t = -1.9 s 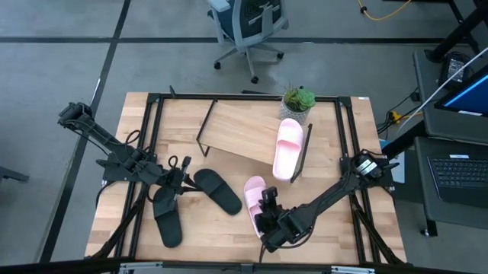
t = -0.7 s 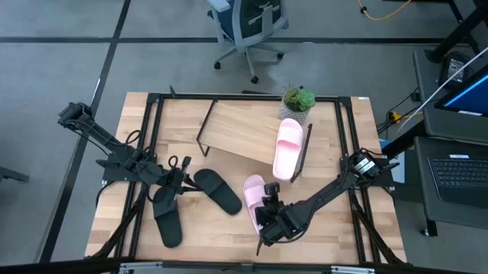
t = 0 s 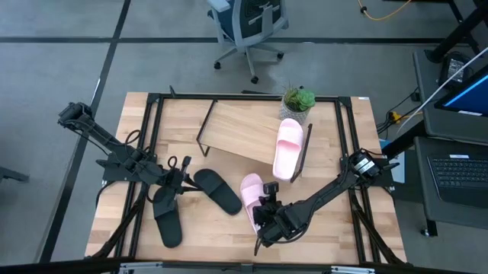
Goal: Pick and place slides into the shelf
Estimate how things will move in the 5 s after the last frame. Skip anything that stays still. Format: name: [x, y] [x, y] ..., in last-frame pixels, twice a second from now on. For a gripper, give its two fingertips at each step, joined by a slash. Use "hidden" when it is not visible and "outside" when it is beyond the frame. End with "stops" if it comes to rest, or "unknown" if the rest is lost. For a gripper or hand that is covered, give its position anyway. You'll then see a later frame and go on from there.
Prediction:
pink slide: [255, 205] [249, 205] [242, 194] [237, 187] [230, 185] [226, 181] [224, 180] [223, 176] [223, 179] [221, 181] [219, 183]
robot's left gripper: [204, 190]/[204, 190] [204, 188]/[203, 192] [207, 181]/[205, 189] [213, 176]/[212, 183] [222, 180]/[222, 187] [225, 179]/[224, 186] [224, 172]/[224, 179] [222, 168]/[222, 174] [221, 168]/[222, 171] [221, 169]/[221, 169] [219, 172]/[219, 172]
robot's right gripper: [260, 198]/[260, 198] [254, 197]/[254, 197] [247, 186]/[247, 186] [241, 177]/[241, 177] [235, 175]/[235, 175] [232, 173]/[232, 173] [230, 173]/[230, 173] [227, 174]/[227, 174] [227, 175]/[227, 175] [226, 177]/[227, 177] [225, 191]/[226, 185]

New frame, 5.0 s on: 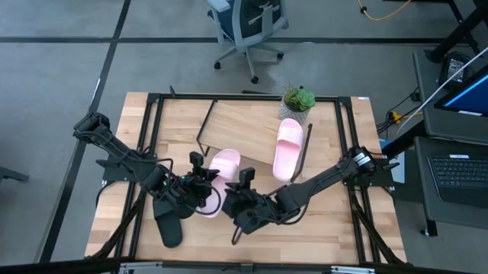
pink slide: [219, 183] [222, 183] [232, 182] [241, 175] [246, 172] [252, 159] [260, 144] [266, 138] stops
robot's left gripper: [219, 172]/[219, 172] [219, 172]/[219, 172] [228, 169]/[228, 169] [242, 162]/[242, 162] [244, 163]/[244, 163] [247, 140]/[247, 140] [259, 129]/[259, 129] [265, 125]/[265, 125] [264, 126]/[264, 126] [265, 128]/[265, 128] [267, 132]/[268, 132]
robot's right gripper: [225, 190]/[226, 184] [250, 196]/[250, 195] [263, 209]/[264, 209] [260, 219]/[260, 219] [253, 229]/[253, 229] [273, 212]/[273, 211] [286, 218]/[286, 217] [289, 221]/[289, 220] stops

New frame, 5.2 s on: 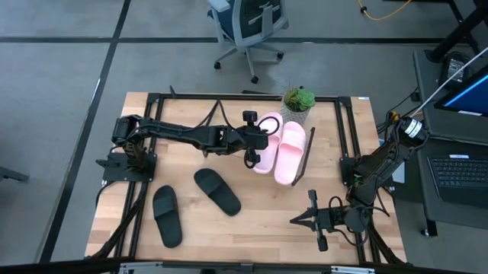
robot's left gripper: [268, 132]/[268, 132] [268, 132]/[268, 132] [268, 131]/[268, 133] [268, 132]/[269, 137] [265, 130]/[266, 136] [232, 125]/[233, 131] [223, 139]/[224, 144] [206, 153]/[207, 158] [194, 164]/[194, 170] [186, 178]/[185, 183] [183, 184]/[181, 189]
robot's right gripper: [290, 223]/[290, 222] [290, 223]/[290, 222] [290, 223]/[290, 222] [290, 223]/[290, 222] [290, 223]/[290, 222] [290, 221]/[290, 221] [286, 218]/[286, 218] [274, 219]/[274, 218] [250, 223]/[250, 223] [233, 223]/[233, 223] [227, 205]/[227, 204]

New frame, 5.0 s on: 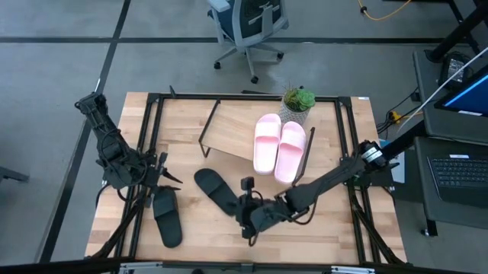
robot's left gripper: [183, 184]/[181, 189] [183, 184]/[181, 189] [183, 184]/[181, 189] [183, 183]/[182, 188] [184, 183]/[182, 188] [187, 188]/[186, 193] [190, 179]/[190, 183] [196, 179]/[197, 183] [198, 176]/[199, 179] [201, 179]/[202, 182] [203, 183]/[204, 186]
robot's right gripper: [227, 205]/[227, 204] [226, 196]/[226, 196] [223, 192]/[223, 192] [223, 191]/[222, 191] [223, 213]/[223, 212] [236, 212]/[236, 211] [237, 218]/[237, 217] [241, 226]/[241, 225] stops

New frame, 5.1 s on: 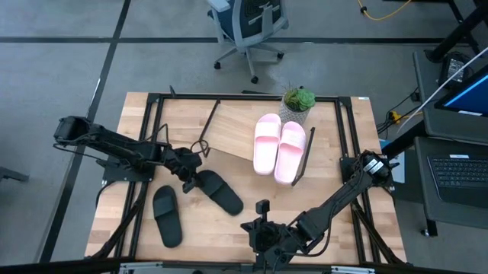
black slide: [220, 193] [223, 193] [225, 193] [226, 193] [227, 193] [229, 193] [230, 193] [229, 193] [229, 193] stops
robot's left gripper: [203, 184]/[203, 187] [207, 188]/[207, 191] [209, 188]/[209, 191] [210, 187]/[209, 190] stops
robot's right gripper: [242, 226]/[242, 226] [242, 226]/[242, 226] [242, 226]/[242, 226] [242, 226]/[242, 226] [242, 226]/[242, 226] [242, 226]/[242, 226] [237, 216]/[237, 216] [235, 208]/[233, 204] [233, 198]/[231, 194] [232, 197]/[230, 192] [229, 192]/[228, 191]

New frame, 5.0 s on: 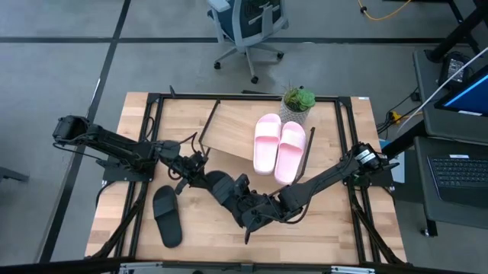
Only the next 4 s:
black slide: [228, 196] [227, 199] [228, 183] [228, 167] [230, 153] [235, 145] [241, 139] stops
robot's left gripper: [213, 189]/[213, 189] [214, 186]/[213, 189] [209, 178]/[204, 183] [190, 175]/[184, 181] [191, 177]/[186, 183] stops
robot's right gripper: [229, 192]/[228, 191] [229, 191]/[229, 191] [231, 192]/[231, 192] [234, 171]/[234, 171] [232, 141]/[232, 141] [238, 139]/[238, 139] [247, 128]/[247, 127] stops

